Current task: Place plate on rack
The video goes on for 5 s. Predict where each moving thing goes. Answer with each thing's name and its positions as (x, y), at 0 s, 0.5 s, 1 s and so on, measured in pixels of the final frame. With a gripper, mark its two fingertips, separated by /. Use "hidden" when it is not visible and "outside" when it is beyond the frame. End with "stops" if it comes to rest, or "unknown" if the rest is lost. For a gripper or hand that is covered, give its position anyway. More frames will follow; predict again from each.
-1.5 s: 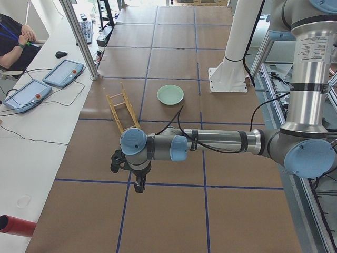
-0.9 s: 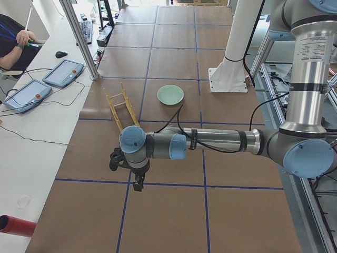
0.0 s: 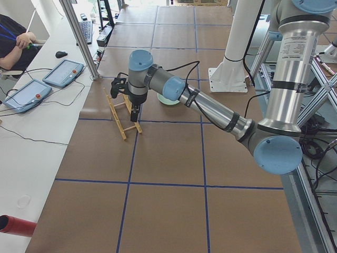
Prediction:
light green plate: (170, 95) (170, 95) (170, 95) (170, 95) (170, 95) (170, 95) (170, 95) (170, 95) (171, 95) (170, 93) (162, 87)
robot's left gripper: (135, 114)/(138, 99) (142, 89)/(143, 76) (150, 81)/(151, 70) (160, 83)/(160, 73) (168, 89)/(167, 80) (168, 90)/(168, 82) (169, 91)/(169, 84) (171, 91)/(170, 85) (171, 89)/(171, 86) (171, 86)/(171, 85) (162, 75)/(162, 75)

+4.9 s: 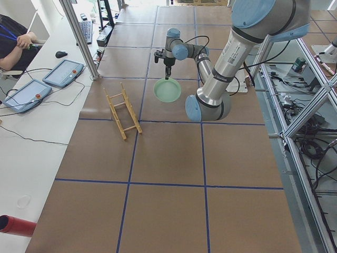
light green plate: (167, 90) (147, 78) (127, 67) (110, 59) (104, 62) (104, 68) (104, 75) (107, 77) (109, 82) (112, 86) (114, 90)
robot's left gripper: (166, 79)/(166, 79) (147, 62)/(147, 62) (125, 44)/(125, 44) (111, 43)/(111, 43) (105, 45)/(105, 45) (102, 52)/(102, 51) (105, 59)/(105, 59) (107, 63)/(107, 63) (110, 66)/(110, 66) (111, 72)/(111, 72) (111, 79)/(111, 75)

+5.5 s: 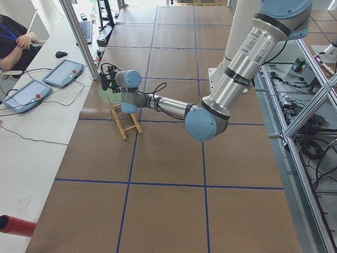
robot's left gripper: (111, 87)/(108, 72) (105, 92)/(104, 77) (108, 106)/(111, 93) (120, 121)/(123, 108) (128, 146)/(133, 131) (143, 180)/(148, 162) (149, 189)/(153, 170) (147, 186)/(152, 168) stops

